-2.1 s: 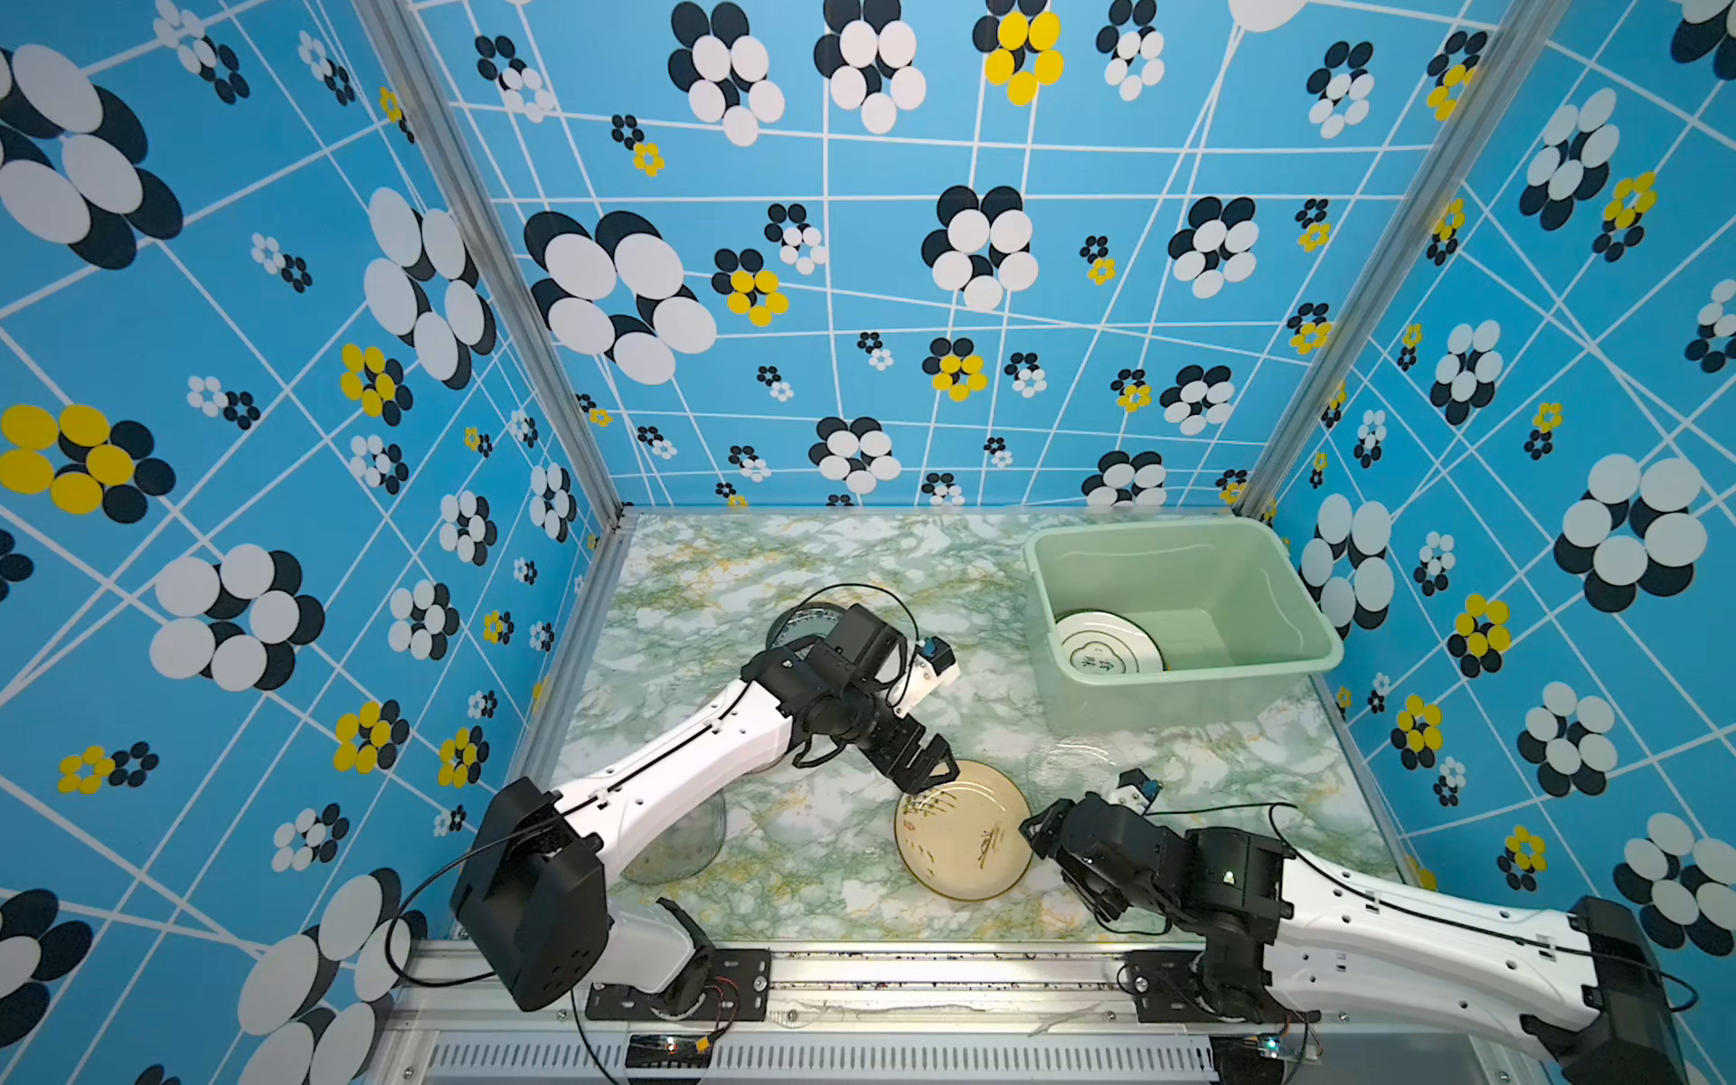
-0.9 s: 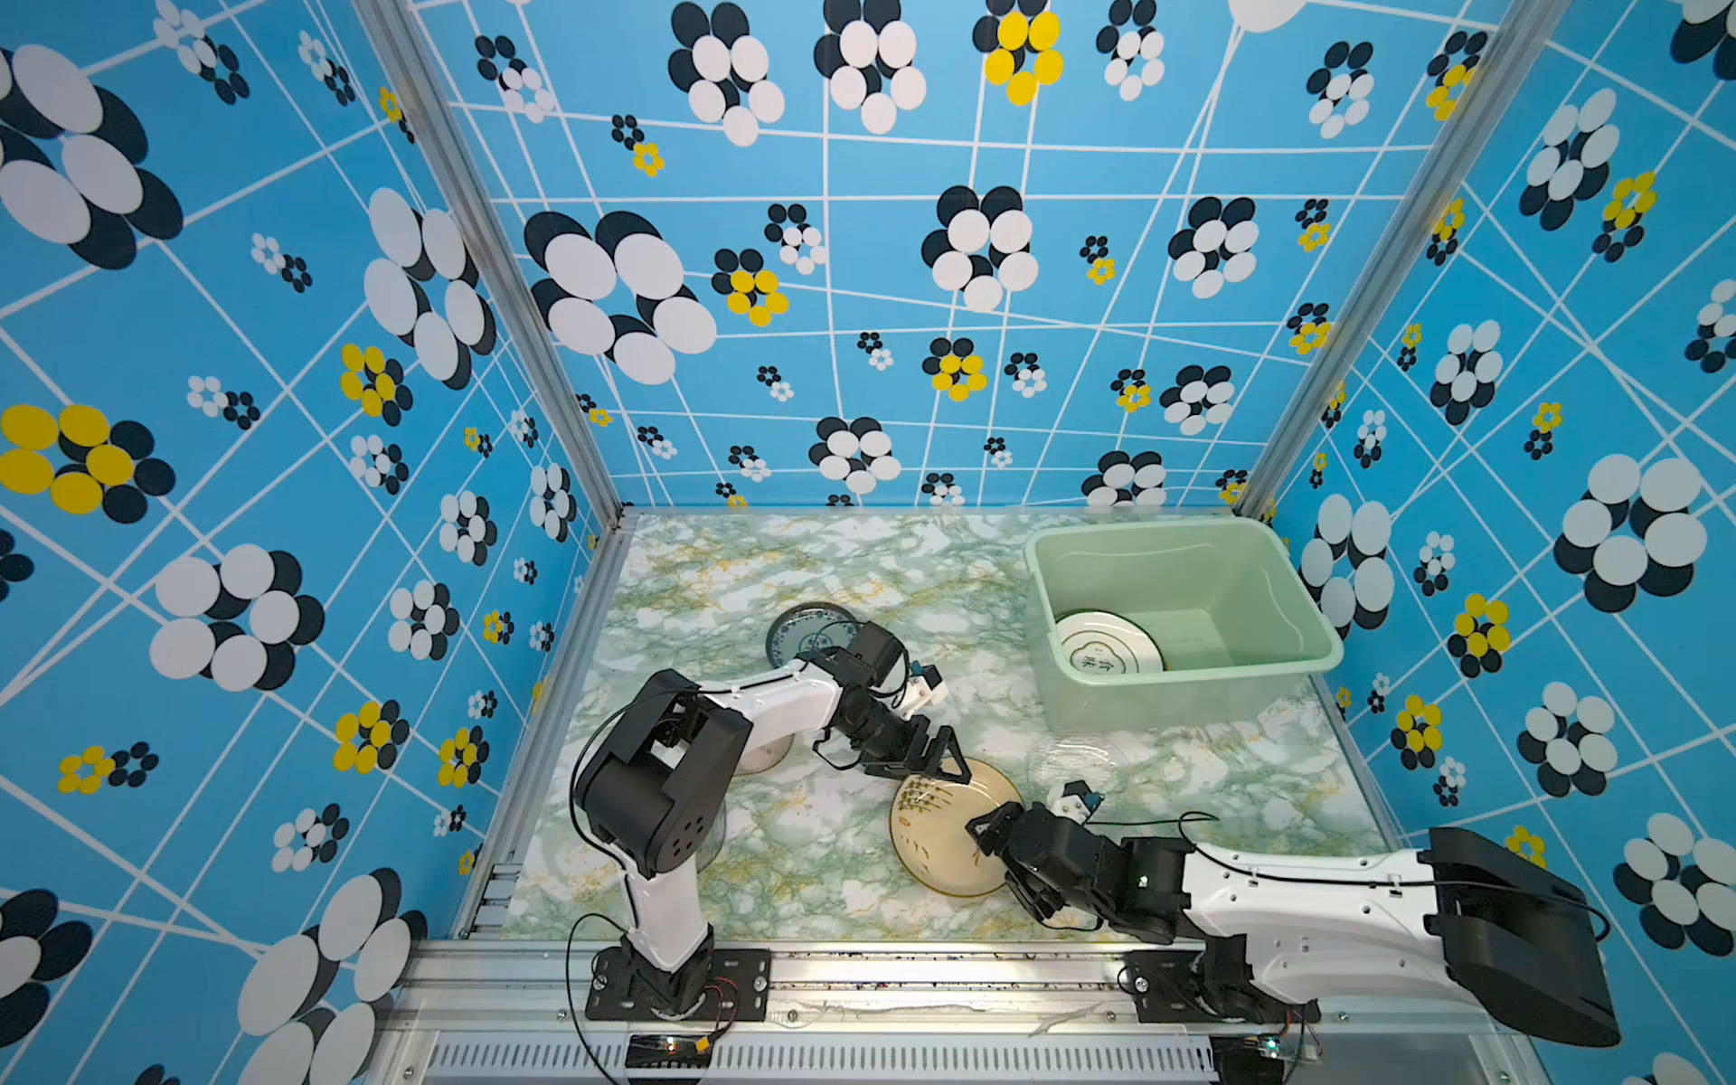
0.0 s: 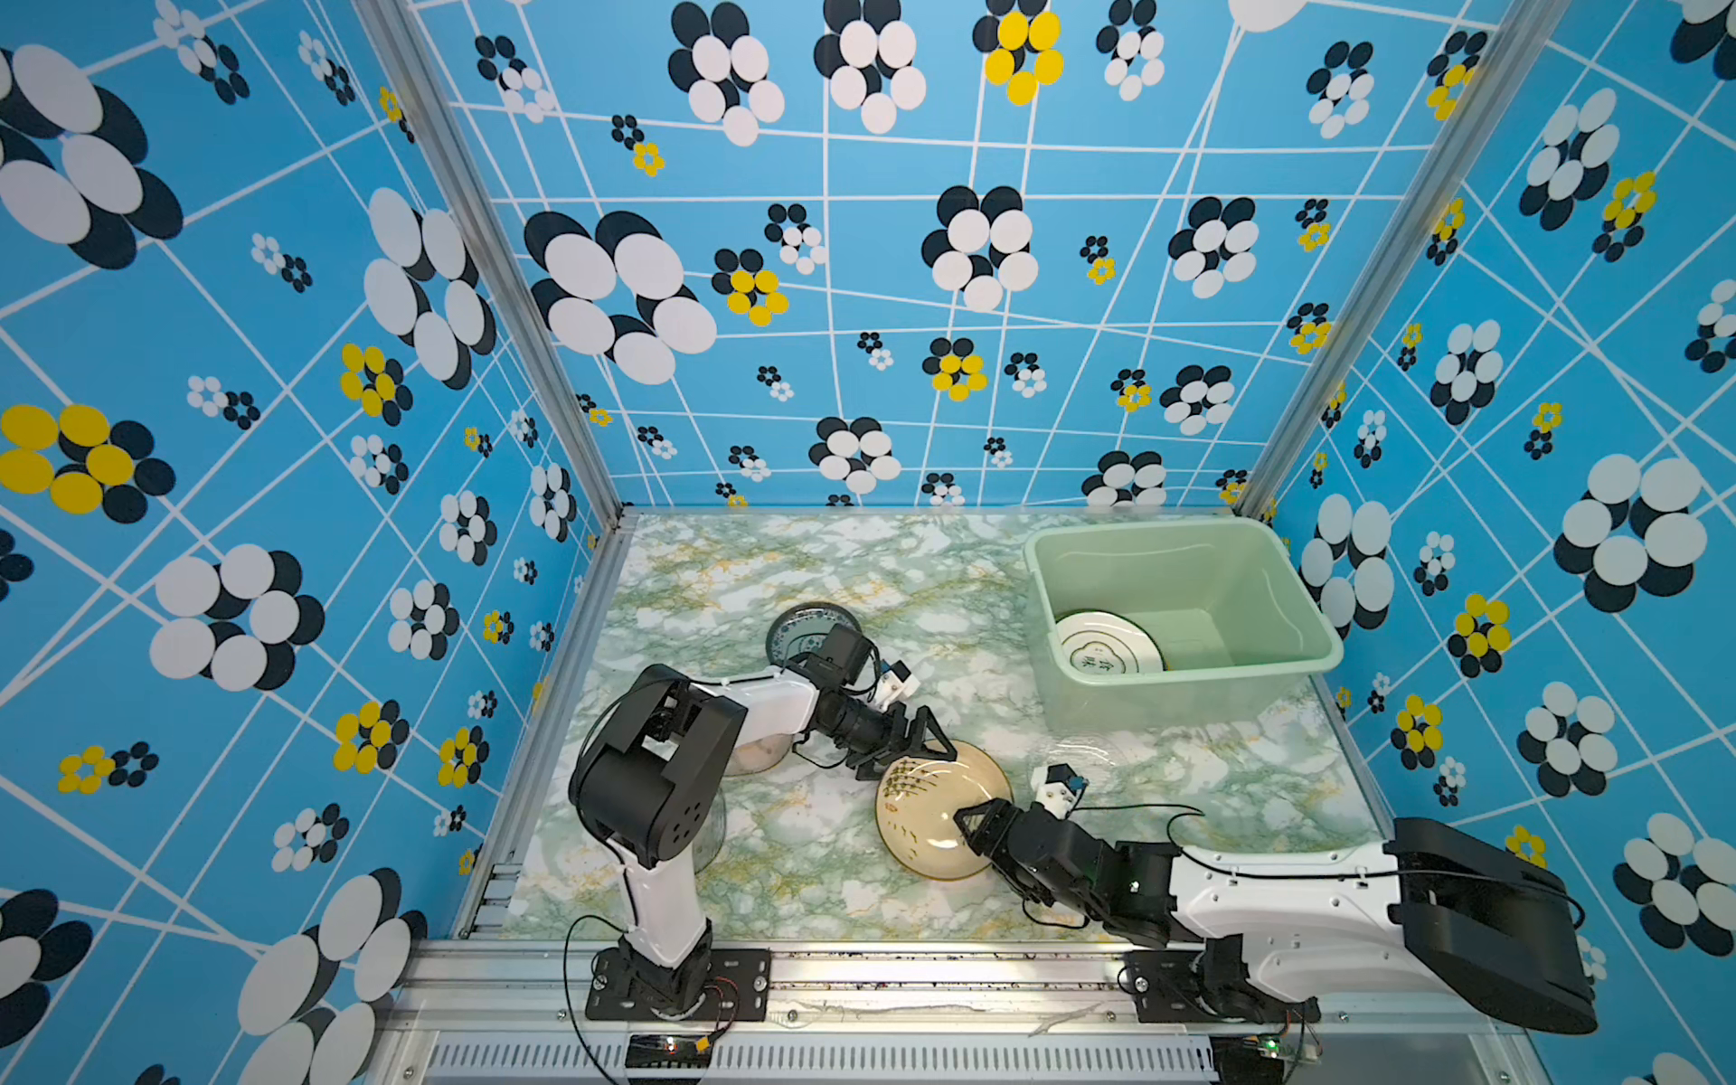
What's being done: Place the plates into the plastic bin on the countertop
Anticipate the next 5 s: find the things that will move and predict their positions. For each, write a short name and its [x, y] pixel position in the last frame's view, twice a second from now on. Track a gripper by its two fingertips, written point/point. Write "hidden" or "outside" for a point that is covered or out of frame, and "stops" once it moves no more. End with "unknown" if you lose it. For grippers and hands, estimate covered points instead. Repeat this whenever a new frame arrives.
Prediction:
beige floral plate: [944, 811] [936, 792] [933, 784] [930, 781] [930, 780] [936, 784] [967, 776] [965, 752] [988, 679] [1059, 628] [1131, 577]
robot's left gripper: [913, 778]/[956, 759] [913, 778]/[955, 759] [911, 780]/[953, 760] [907, 783]/[949, 762] [902, 790]/[945, 767] [896, 785]/[939, 762] [875, 724]/[915, 700] [828, 666]/[868, 645] [836, 668]/[878, 648] [865, 652]/[916, 648] [901, 630]/[958, 639]
robot's right gripper: [957, 814]/[985, 843] [942, 798]/[969, 822] [942, 792]/[963, 814] [946, 789]/[963, 808] [952, 787]/[962, 800] [970, 794]/[975, 800] [1010, 787]/[1016, 792] [1006, 756]/[1014, 760] [1026, 670]/[1032, 675] [1123, 586]/[1127, 593] [1181, 571]/[1186, 578]

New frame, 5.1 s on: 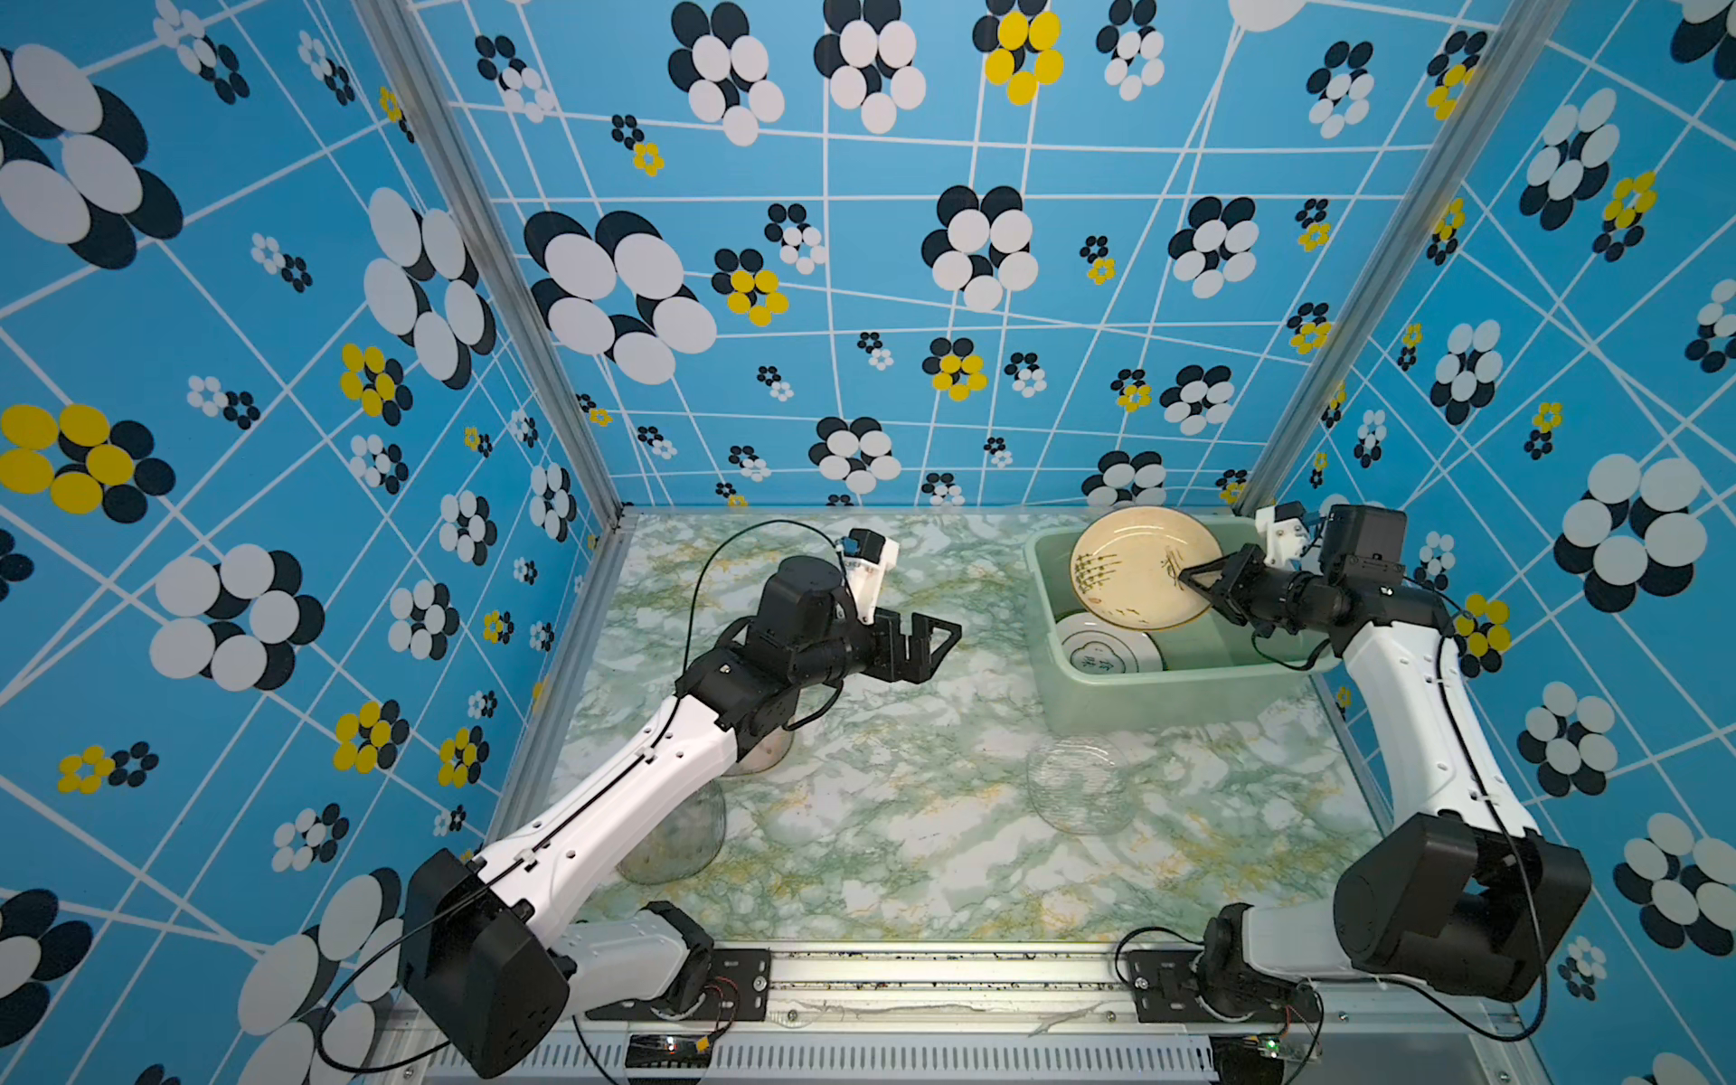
beige floral plate: [1145, 567] [1142, 599] [1139, 625] [1134, 631] [1121, 637] [1107, 642] stops
robot's left gripper: [902, 619]/[960, 632] [901, 616]/[959, 635] [912, 620]/[970, 641] [916, 623]/[975, 644] [917, 624]/[975, 645] [917, 621]/[976, 642] [916, 623]/[975, 644] [880, 602]/[946, 626] [803, 620]/[875, 642] [765, 635]/[841, 649] [719, 650]/[783, 616]
robot's right gripper: [1182, 575]/[1187, 581] [1179, 605]/[1186, 609] [1174, 621]/[1180, 625] [1166, 628]/[1174, 632] [1158, 634]/[1167, 639] [1145, 630]/[1159, 637] [1142, 629]/[1162, 639] [1166, 584]/[1225, 605] [1215, 591]/[1291, 615] [1214, 584]/[1266, 615] [1181, 583]/[1204, 621]

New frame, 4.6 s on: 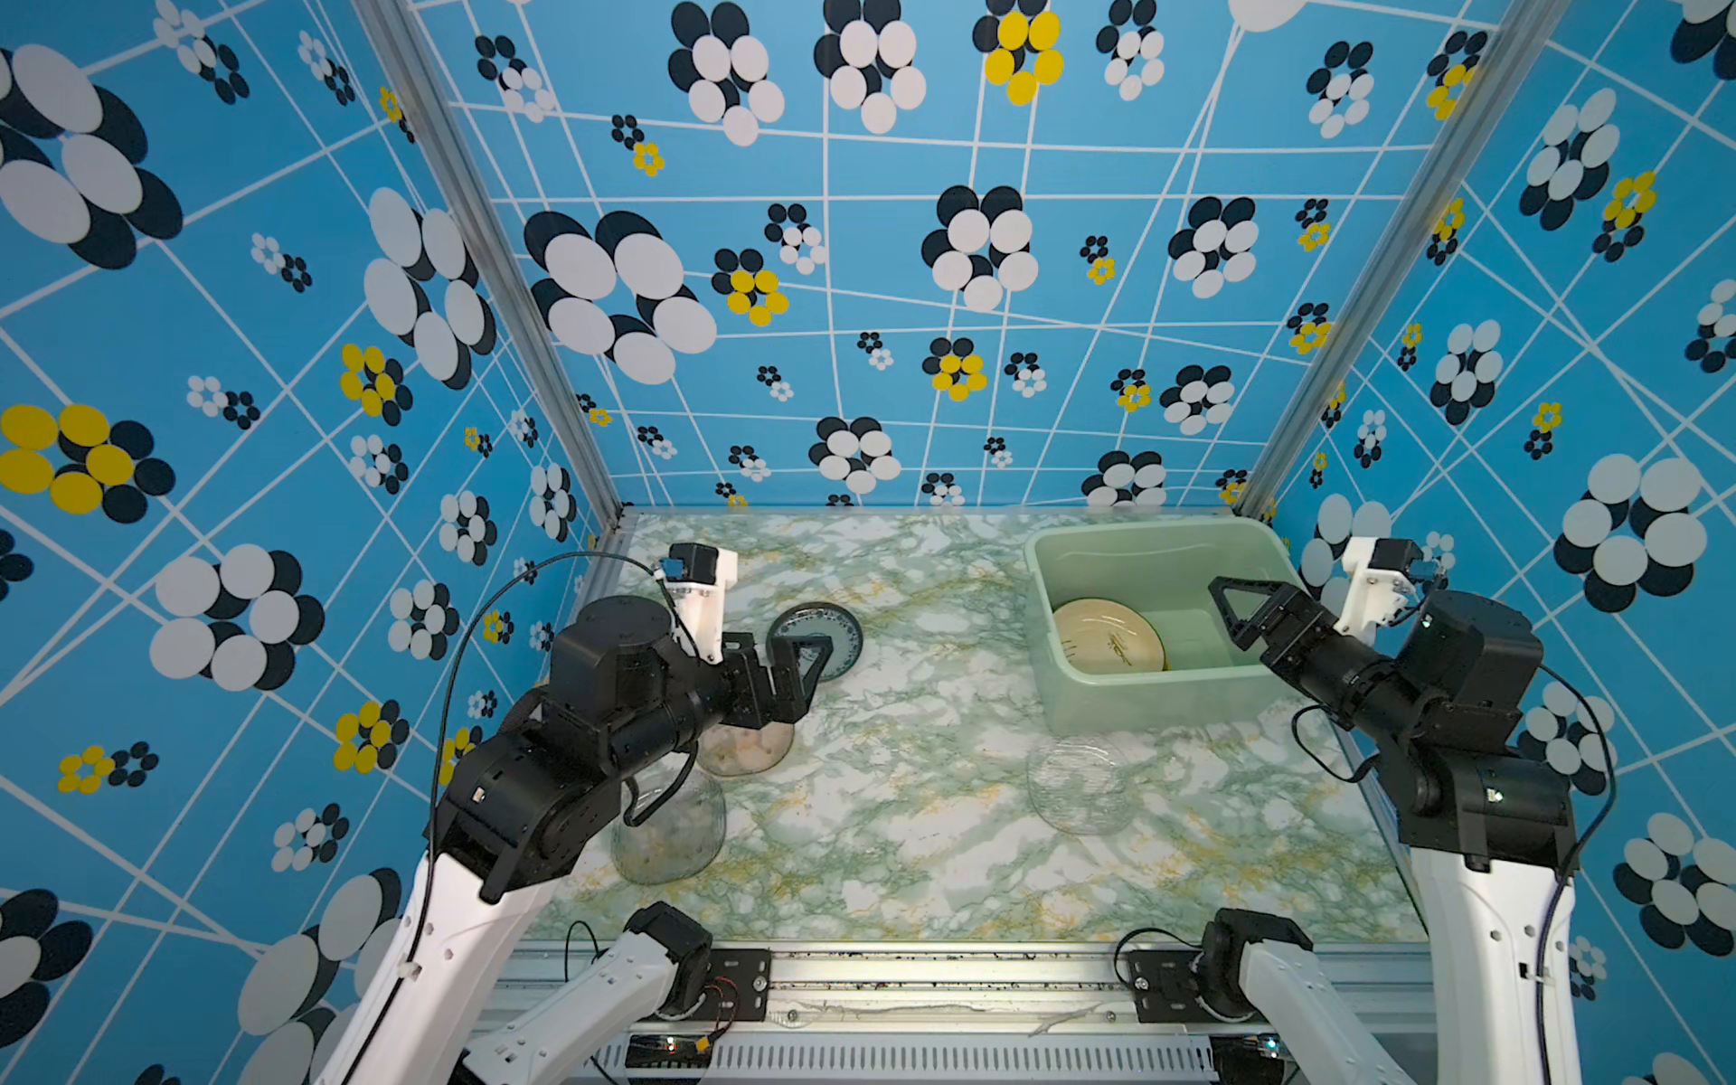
robot's left gripper: [756, 639]/[830, 644] [722, 651]/[779, 609] [713, 660]/[750, 604] [737, 620]/[760, 570] [755, 580]/[772, 540] [787, 554]/[808, 522] [801, 579]/[823, 546] [806, 589]/[826, 554] [819, 603]/[839, 568] stops
robot's right gripper: [1214, 583]/[1256, 617] [1144, 585]/[1167, 621] [916, 637]/[958, 660] [836, 670]/[875, 695] [822, 678]/[851, 706] [826, 673]/[848, 705] [820, 658]/[837, 692] [817, 648]/[832, 682] [823, 643]/[835, 671] [831, 654]/[835, 663] [845, 662]/[848, 665]

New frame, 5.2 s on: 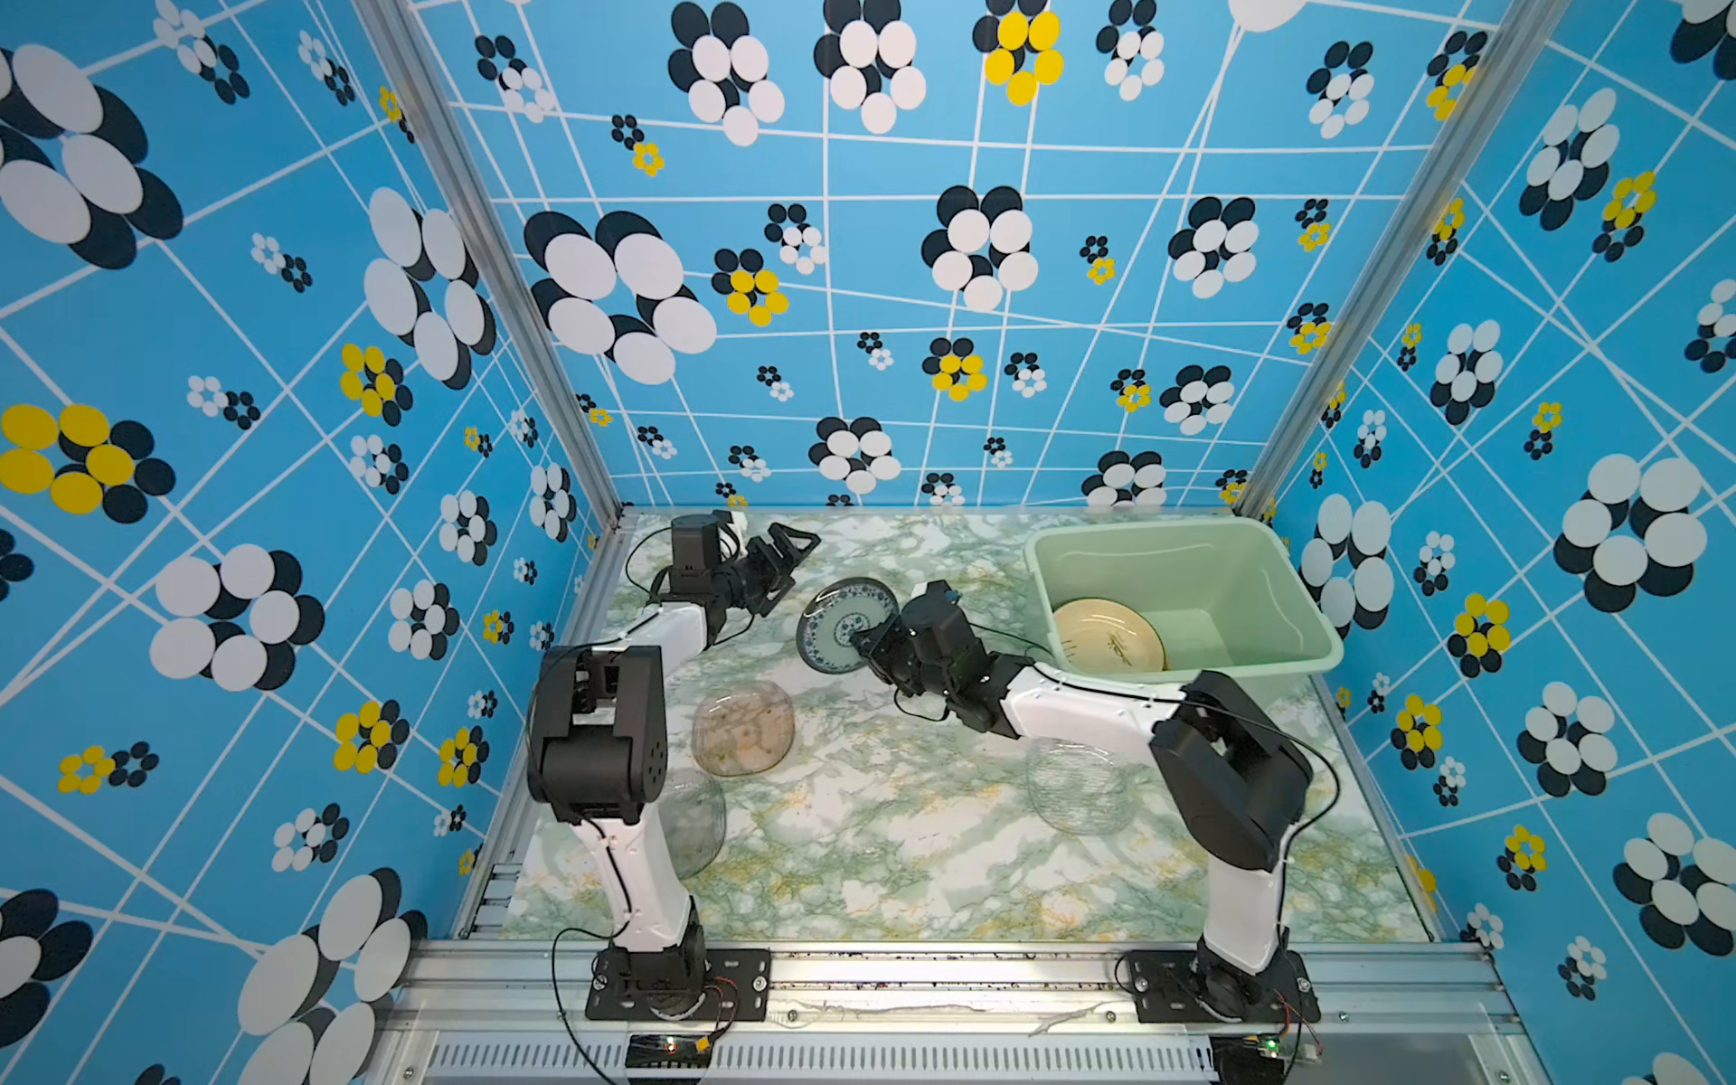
blue patterned plate: [849, 624] [935, 657] [995, 673] [998, 689] [993, 684] [985, 686] [979, 673] [984, 670] [1030, 634] [1097, 586] [1112, 601]
robot's left gripper: [795, 578]/[819, 539] [842, 528]/[879, 499] [895, 649]/[942, 643] [926, 694]/[953, 694] [946, 696]/[953, 695] [939, 706]/[942, 705] [939, 702]/[942, 699] [946, 698]/[948, 696] [921, 697]/[959, 670] [861, 671]/[916, 675] [934, 627]/[1000, 654]
robot's right gripper: [853, 637]/[857, 640] [941, 664]/[946, 667] [1022, 676]/[1026, 678] [1012, 699]/[1015, 700] [1006, 692]/[1009, 694] [999, 671]/[1017, 683] [1007, 666]/[1023, 675] [1007, 665]/[1009, 666] [1040, 632]/[1043, 633] [1160, 574]/[1164, 577] [1182, 593]/[1186, 596]

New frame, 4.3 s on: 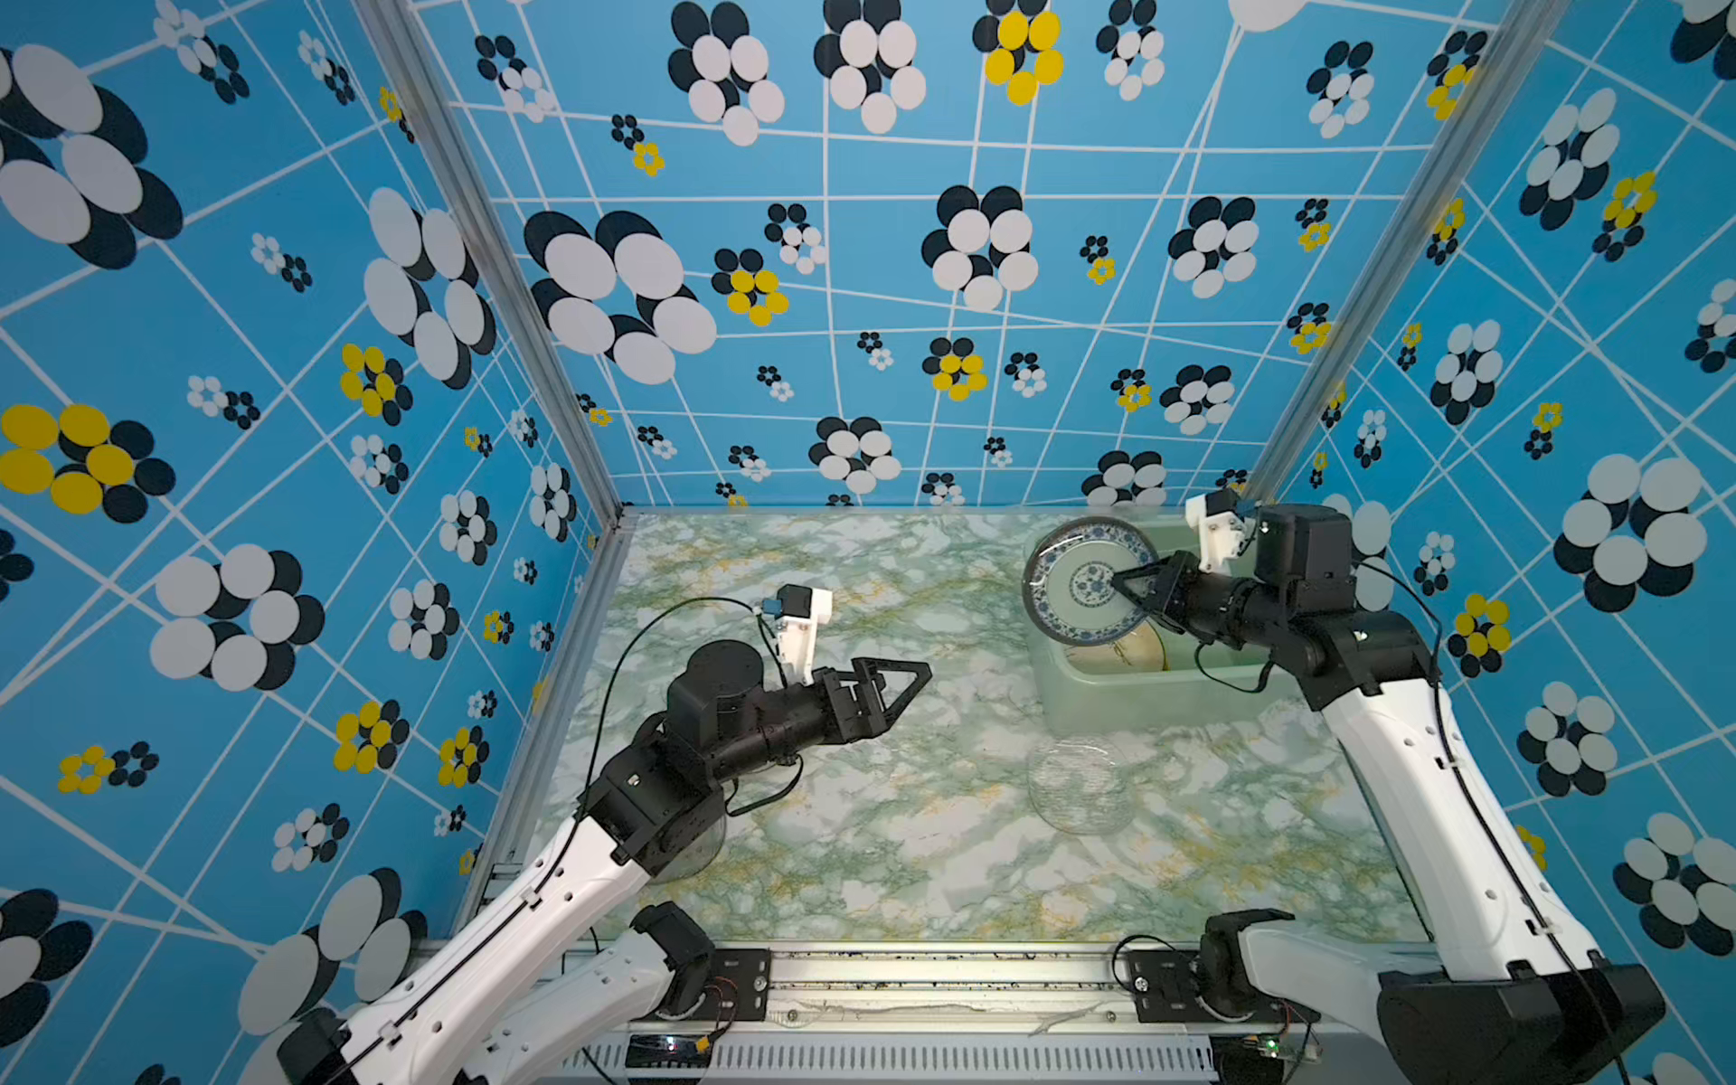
blue patterned plate: [1090, 580] [1106, 595] [1121, 610] [1130, 624] [1113, 635] [1104, 643] stops
robot's left gripper: [885, 679]/[928, 671] [885, 635]/[949, 652] [986, 635]/[1052, 674] [1000, 637]/[1066, 677] [1002, 633]/[1069, 669] [1006, 637]/[1074, 670] [1004, 640]/[1072, 672] [945, 627]/[1019, 651] [726, 668]/[804, 655] [822, 737]/[893, 744] [897, 761]/[962, 739]
robot's right gripper: [1115, 580]/[1119, 583] [1187, 583]/[1191, 586] [1167, 613]/[1171, 615] [1151, 620]/[1155, 622] [1140, 626]/[1152, 633] [1127, 627]/[1144, 636] [1138, 631]/[1163, 642] [1151, 584]/[1191, 602] [1074, 569]/[1106, 584] [1090, 713]/[1131, 725] [1132, 791]/[1188, 821]

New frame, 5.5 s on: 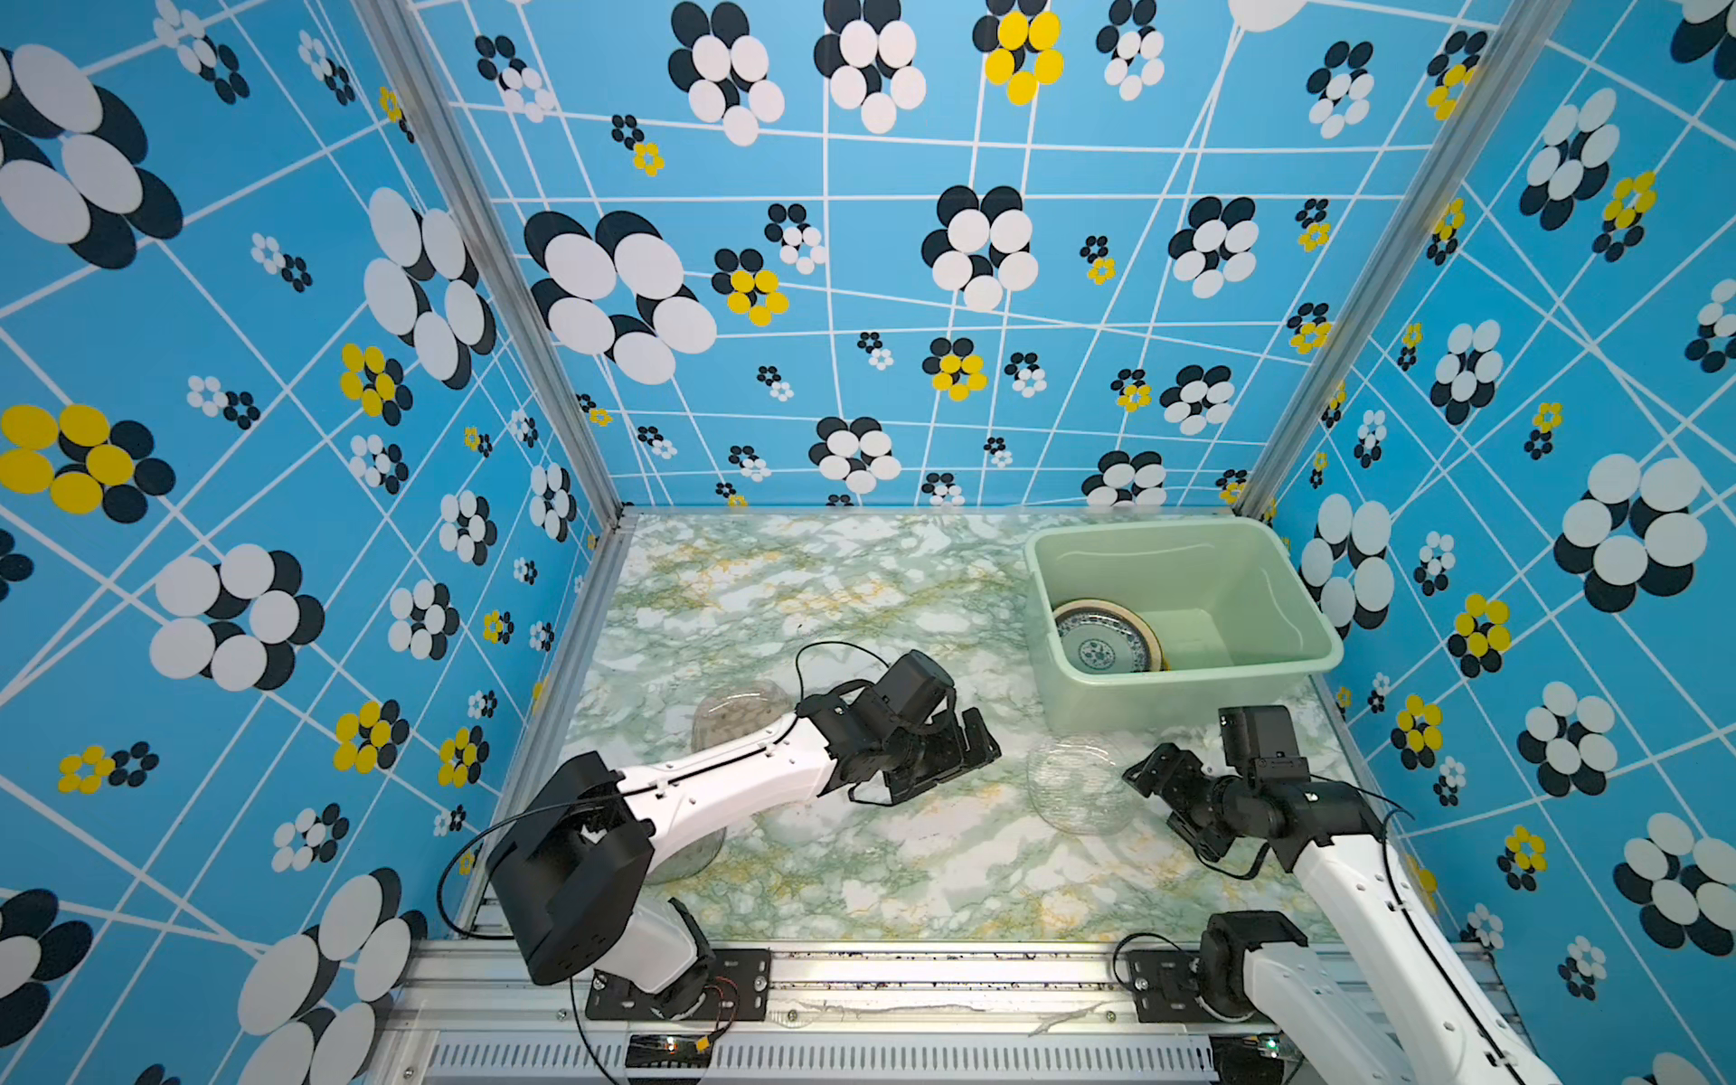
clear glass plate: [1080, 787] [1074, 787] [1069, 787] [1058, 794] [1046, 744] [1061, 645] [1103, 630] [1114, 632] [1106, 640] stops
robot's left gripper: [937, 781]/[998, 753] [973, 782]/[1030, 750] [992, 788]/[1046, 752] [985, 776]/[1041, 741] [888, 676]/[950, 645] [850, 639]/[921, 630] [886, 644]/[954, 652] [899, 645]/[965, 661] [899, 634]/[966, 651] [872, 627]/[942, 641] [751, 633]/[832, 630]
robot's right gripper: [1127, 776]/[1169, 820] [1114, 786]/[1144, 818] [1106, 803]/[1114, 812] [1110, 812]/[1111, 813] [1092, 806]/[1092, 807] [1127, 607]/[1129, 607] [1177, 617]/[1179, 617] [1174, 640]/[1176, 641] [1164, 651]/[1168, 652] [1154, 649]/[1173, 654] [1121, 558]/[1159, 571]

